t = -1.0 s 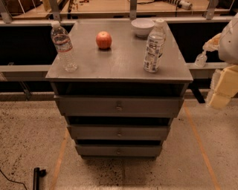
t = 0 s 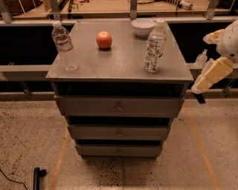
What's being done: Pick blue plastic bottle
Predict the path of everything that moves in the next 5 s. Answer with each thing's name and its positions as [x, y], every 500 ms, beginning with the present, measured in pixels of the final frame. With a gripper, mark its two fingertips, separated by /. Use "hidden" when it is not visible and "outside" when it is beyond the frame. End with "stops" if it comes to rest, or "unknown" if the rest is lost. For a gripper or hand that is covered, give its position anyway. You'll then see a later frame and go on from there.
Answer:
plastic bottle with blue and white label: [154, 47] [154, 47] [154, 47] [154, 47] [154, 47] [154, 47] [154, 47] [151, 48] [147, 50] [146, 45] [148, 31]
robot gripper: [194, 90]/[205, 39] [185, 73]/[204, 32] [180, 66]/[202, 31] [177, 65]/[200, 32] [171, 61]/[194, 32] [163, 59]/[185, 33] [156, 61]/[175, 36] [149, 59]/[162, 41] [142, 57]/[149, 46] [140, 52]/[148, 41] [142, 39]/[150, 28]

